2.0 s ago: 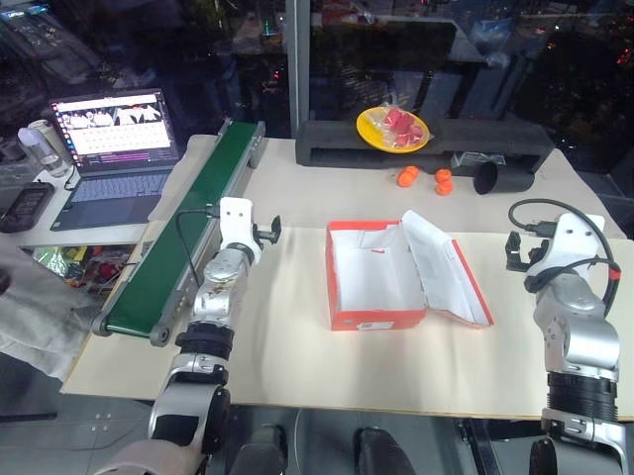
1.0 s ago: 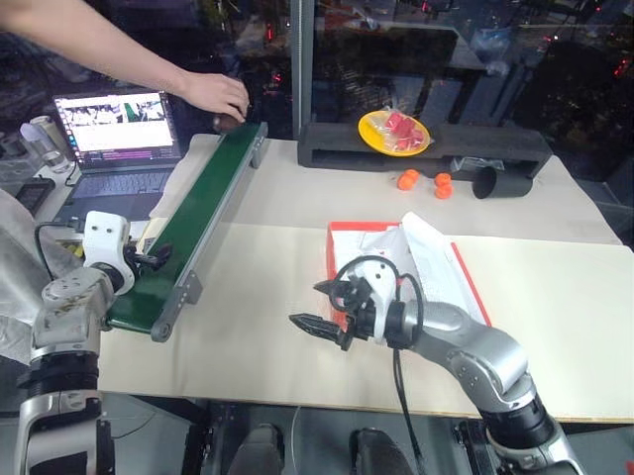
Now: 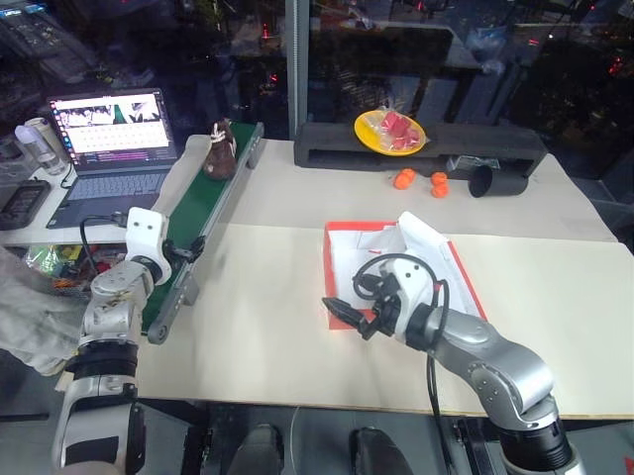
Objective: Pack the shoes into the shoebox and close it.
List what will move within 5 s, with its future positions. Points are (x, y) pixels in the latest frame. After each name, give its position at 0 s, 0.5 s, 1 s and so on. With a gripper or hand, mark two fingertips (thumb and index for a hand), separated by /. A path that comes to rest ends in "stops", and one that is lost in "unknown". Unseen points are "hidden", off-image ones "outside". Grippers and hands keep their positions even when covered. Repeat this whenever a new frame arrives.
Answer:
brown shoe with pale stripes: (221, 152) (206, 176) (190, 202) (180, 218) (178, 220) (189, 202) (306, 166) (342, 185) (354, 192) (364, 208) (379, 226)
left gripper: (160, 232)/(204, 237) (158, 227)/(200, 233) (159, 218)/(200, 224) (162, 224)/(195, 230) (163, 227)/(191, 232) (175, 214)/(204, 220) (292, 192)/(317, 196) (328, 209)/(350, 215) (337, 218)/(360, 226) (329, 230)/(351, 244) (320, 246)/(340, 266)
right gripper: (322, 299)/(352, 278) (325, 292)/(357, 272) (325, 292)/(356, 272) (323, 292)/(355, 271) (324, 289)/(355, 268) (327, 271)/(359, 256) (333, 192)/(347, 205) (339, 173)/(350, 189) (350, 187)/(356, 197) (363, 202)/(369, 206) (379, 217)/(384, 215)

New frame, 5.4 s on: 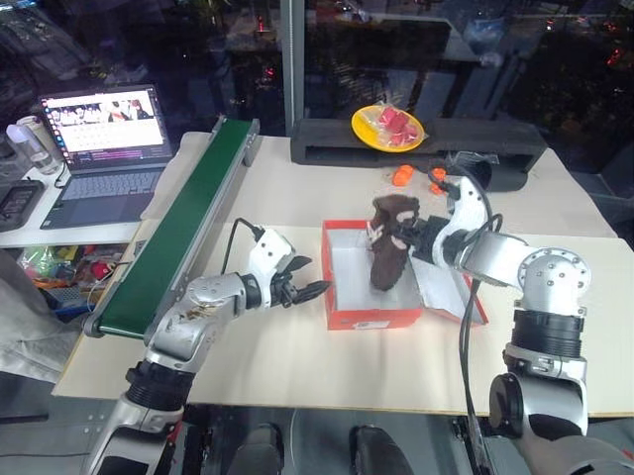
brown shoe with pale stripes: (391, 240) (391, 268) (384, 274) (382, 275) (382, 275) (382, 275) (382, 275) (382, 275) (382, 275) (382, 275) (374, 276)
brown shoe with pale stripes: hidden hidden hidden (223, 114) (227, 131) (220, 153) (204, 177) (189, 203) (208, 208) (272, 185) (313, 188)
left gripper: (312, 259)/(332, 283) (315, 262)/(335, 286) (296, 244)/(319, 265) (201, 200)/(237, 205) (174, 212)/(215, 216) (163, 224)/(204, 230) (159, 228)/(200, 234) (158, 231)/(195, 237) (189, 224)/(217, 229) (258, 203)/(284, 209) (302, 205)/(326, 212)
right gripper: (391, 230)/(396, 223) (385, 263)/(390, 254) (380, 242)/(383, 231) (336, 234)/(362, 203) (323, 298)/(346, 261) (316, 308)/(340, 273) (312, 305)/(338, 271) (313, 305)/(338, 271) (319, 280)/(340, 258) (327, 219)/(342, 226) (327, 199)/(340, 212)
human hand: outside outside outside (222, 106)/(234, 121) (114, 182)/(125, 191) outside outside outside outside outside outside

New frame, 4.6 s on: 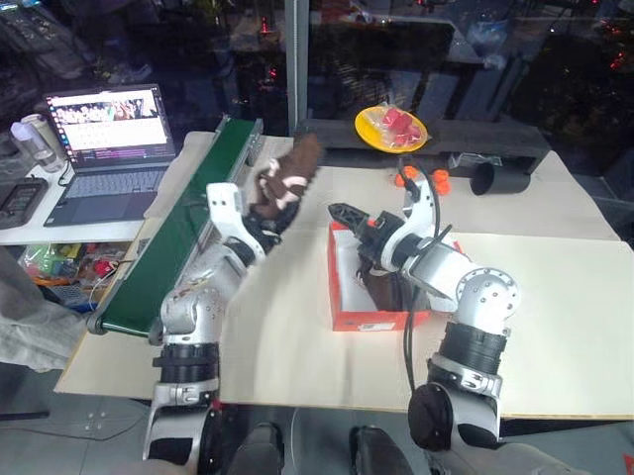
brown shoe with pale stripes: (382, 275) (374, 276) (374, 276) (374, 276) (374, 276) (374, 276) (374, 276) (374, 276) (374, 276) (374, 276) (371, 290)
brown shoe with pale stripes: (285, 180) (313, 188) (314, 182) (315, 180) (311, 186) (314, 192) (329, 195) (342, 200) (361, 219) (358, 262) (343, 294)
red shoebox with hinged lid: (377, 276) (377, 276) (377, 276) (377, 276) (377, 276) (377, 276) (377, 276) (377, 276) (377, 276) (377, 276) (365, 288)
left gripper: (271, 199)/(297, 205) (301, 205)/(326, 211) (301, 200)/(325, 206) (300, 199)/(325, 204) (298, 202)/(322, 208) (302, 207)/(326, 213) (316, 212)/(339, 220) (324, 217)/(354, 238) (312, 244)/(341, 269) (316, 270)/(340, 299) (296, 242)/(316, 281)
right gripper: (329, 207)/(342, 220) (327, 198)/(340, 211) (328, 192)/(341, 206) (332, 184)/(346, 201) (338, 178)/(352, 201) (339, 180)/(355, 204) (340, 187)/(351, 203) (340, 194)/(347, 203) (360, 214)/(366, 207) (357, 257)/(363, 248) (338, 289)/(344, 278)

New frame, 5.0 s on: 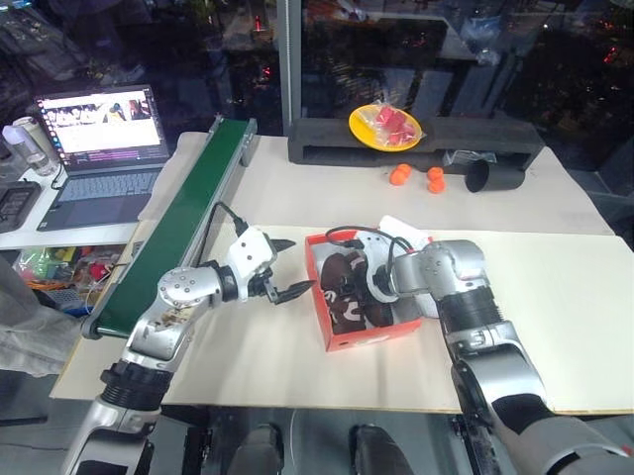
brown shoe with pale stripes: (371, 290) (371, 287) (372, 283) (373, 281) (373, 281) (369, 275) (366, 269) (372, 264) (376, 264) (376, 265) hidden
brown shoe with pale stripes: (343, 294) (343, 292) (345, 289) (345, 286) (345, 286) (345, 285) (346, 285) hidden (365, 284) (369, 285) hidden
red shoebox with hinged lid: (365, 288) (365, 286) (367, 283) (369, 281) (368, 281) (366, 277) (366, 270) (372, 263) (374, 267) (373, 271) (371, 273)
left gripper: (296, 242)/(316, 281) (301, 246)/(320, 285) (306, 250)/(322, 289) (309, 252)/(327, 292) (310, 250)/(328, 290) (310, 245)/(327, 286) (311, 239)/(328, 280) (310, 239)/(328, 279) (307, 239)/(325, 280) stops
right gripper: (338, 289)/(344, 278) (377, 297)/(388, 285) (430, 308)/(440, 301) (452, 321)/(461, 315) (446, 331)/(453, 311) (454, 300)/(480, 278) (464, 251)/(498, 237) (392, 271)/(410, 265) (333, 285)/(345, 281) (351, 220)/(363, 216) (371, 256)/(382, 252)

